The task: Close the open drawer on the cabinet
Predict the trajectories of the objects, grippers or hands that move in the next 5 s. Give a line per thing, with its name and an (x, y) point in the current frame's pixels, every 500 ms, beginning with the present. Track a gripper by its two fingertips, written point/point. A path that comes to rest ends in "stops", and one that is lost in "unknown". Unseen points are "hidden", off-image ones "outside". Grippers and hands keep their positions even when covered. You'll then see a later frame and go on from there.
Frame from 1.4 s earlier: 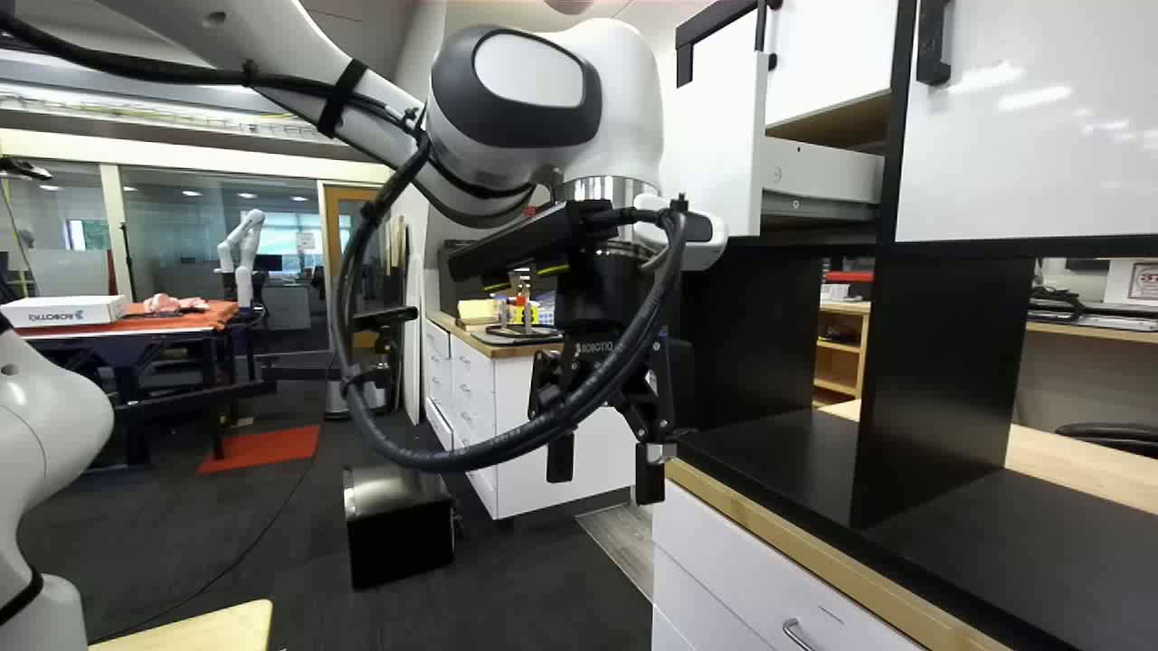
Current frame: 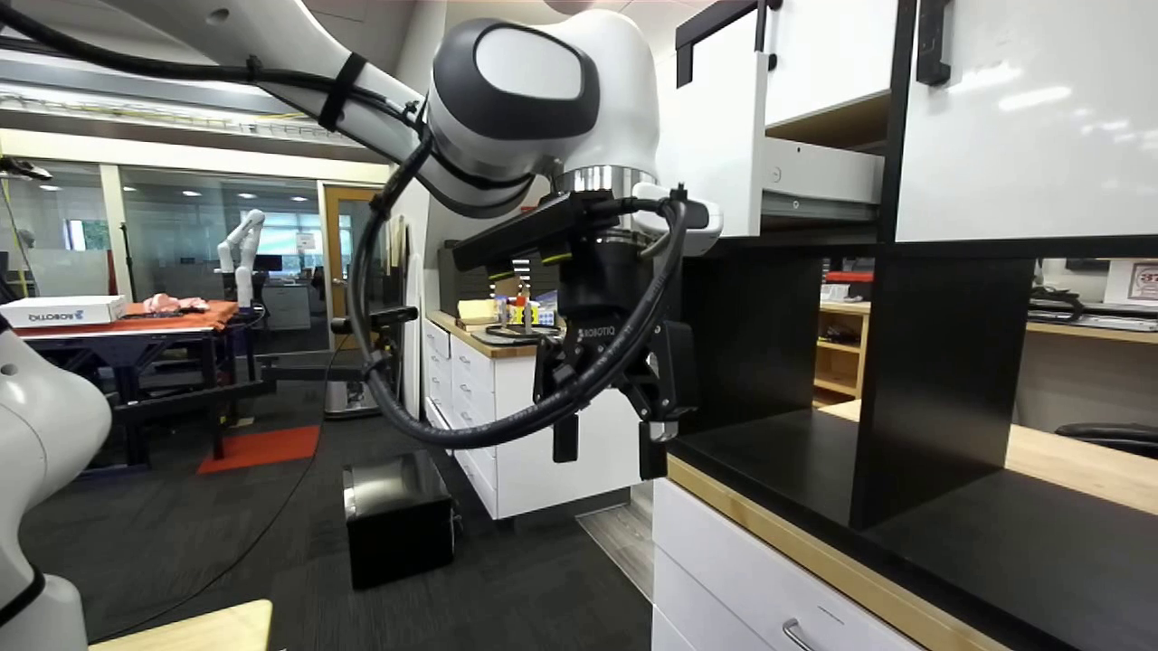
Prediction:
gripper: (650, 478)/(569, 464) (660, 410)/(583, 404) (671, 314)/(600, 323) (659, 240)/(595, 259) (642, 198)/(585, 220) (632, 161)/(582, 186) (632, 130)/(590, 156) (633, 120)/(598, 142) (641, 134)/(620, 145) (645, 142)/(639, 145) (653, 143)/(646, 147)

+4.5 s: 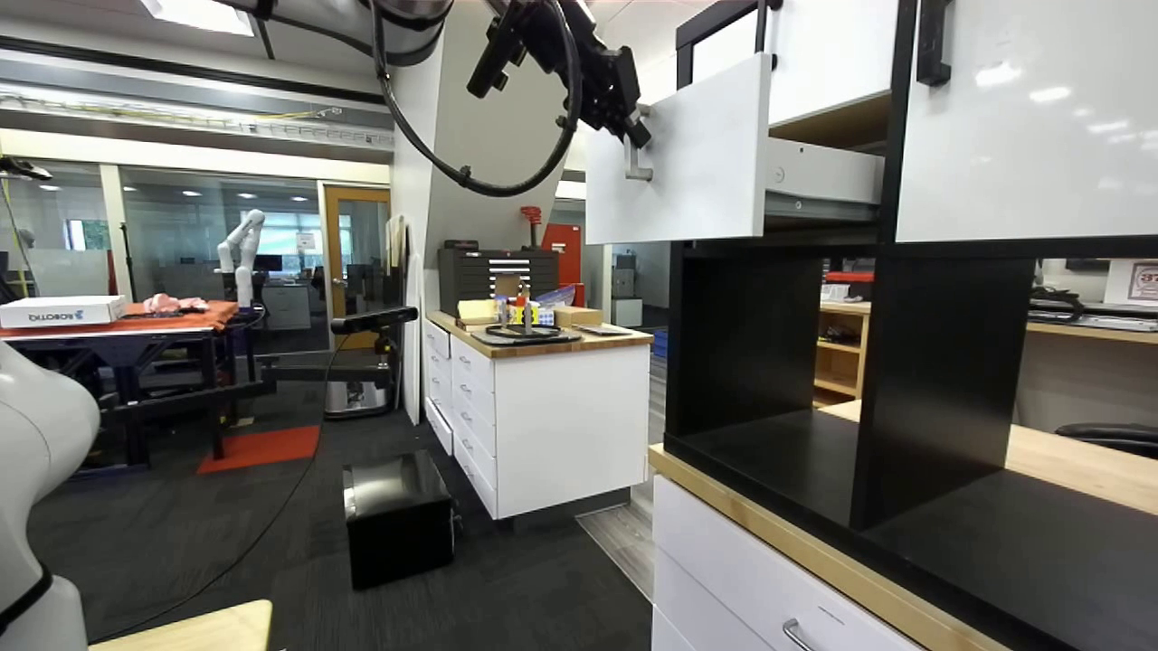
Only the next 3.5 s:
white drawer with metal handle: (724, 161) (729, 163) (744, 166) (763, 170) (774, 174) (785, 176) stops
gripper: (645, 142)/(639, 145) (654, 143)/(648, 147) (682, 147)/(675, 150) (718, 152)/(710, 155) (740, 156)/(732, 159) (756, 160)/(748, 163) (772, 180)/(754, 187) (768, 198)/(723, 214)

